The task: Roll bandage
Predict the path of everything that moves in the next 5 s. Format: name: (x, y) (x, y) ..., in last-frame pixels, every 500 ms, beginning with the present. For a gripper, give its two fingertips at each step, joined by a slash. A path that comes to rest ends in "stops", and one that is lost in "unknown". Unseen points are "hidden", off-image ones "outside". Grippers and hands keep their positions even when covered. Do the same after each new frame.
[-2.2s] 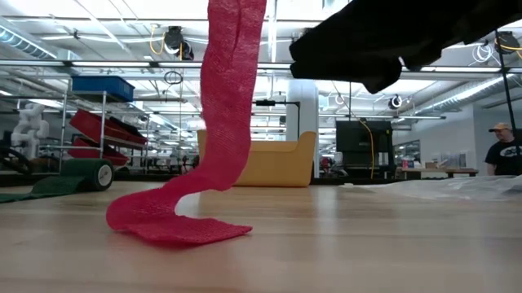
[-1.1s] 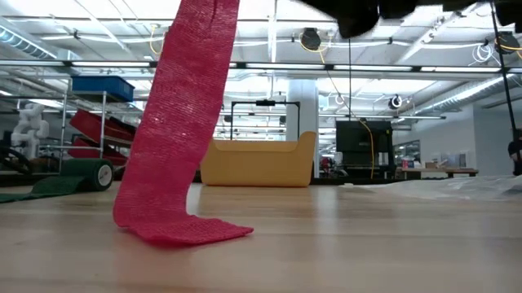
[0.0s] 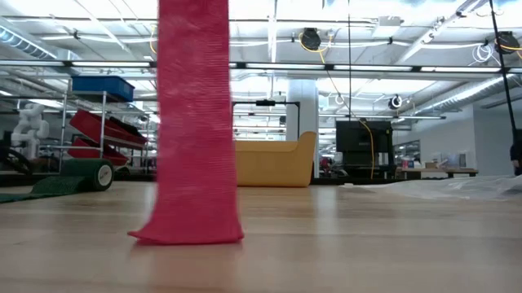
pink bandage: (196, 114) (181, 114) (187, 114) (186, 114) (185, 114) (189, 110) (190, 90) (190, 69) (188, 51) (182, 35) (206, 4)

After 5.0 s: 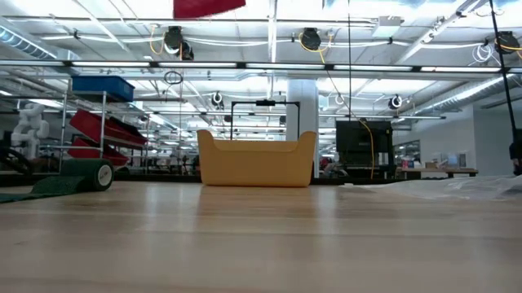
pink bandage: (206, 4) (178, 31) (163, 69) (166, 123) (167, 134) (166, 135) (163, 138) (156, 142) (156, 142) (157, 137) (153, 134)
right gripper: outside outside outside outside outside outside outside outside (176, 16)/(174, 2) (193, 12)/(193, 3) (216, 11)/(220, 7)

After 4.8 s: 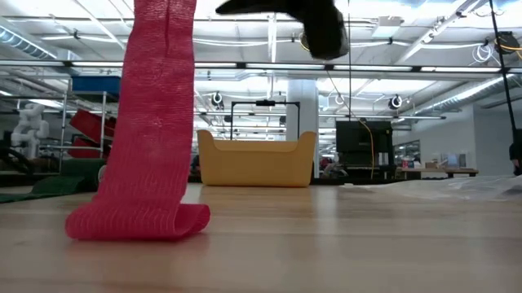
pink bandage: (151, 134) (157, 134) (161, 132) (166, 130) (171, 129) (177, 127) (178, 126) (168, 115) (166, 90) hidden hidden
right gripper: (216, 11)/(220, 7) outside outside outside (211, 45)/(215, 41) (192, 26)/(194, 20) outside outside outside outside outside

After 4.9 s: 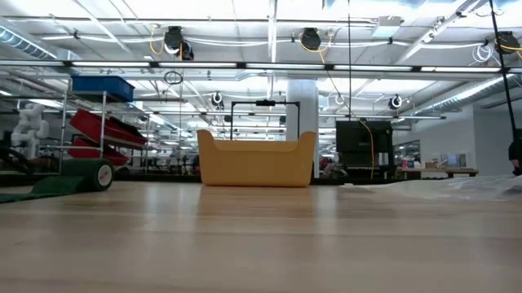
pink bandage: hidden hidden hidden hidden hidden hidden hidden (216, 30) (166, 136) (154, 129) (175, 131)

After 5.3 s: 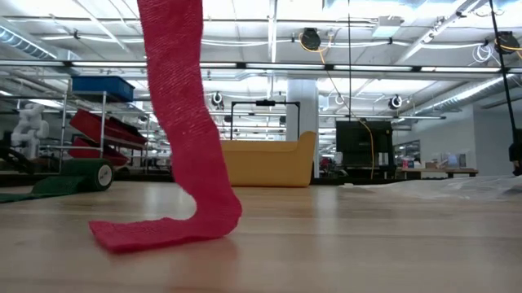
pink bandage: (187, 129) (172, 127) (170, 128) (167, 128) (164, 126) (172, 123) (181, 122) (179, 120) (170, 120) (165, 120) (161, 119)

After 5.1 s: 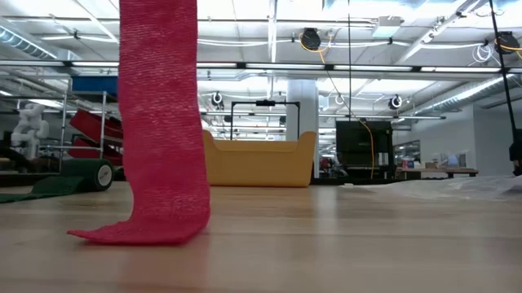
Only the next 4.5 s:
pink bandage: (160, 119) (161, 118) (161, 116) (174, 121) (180, 123) (184, 124) (191, 124) (193, 122) stops
left gripper: outside outside outside (146, 10)/(144, 7) (155, 13)/(154, 10) (167, 18)/(165, 14) outside outside outside outside

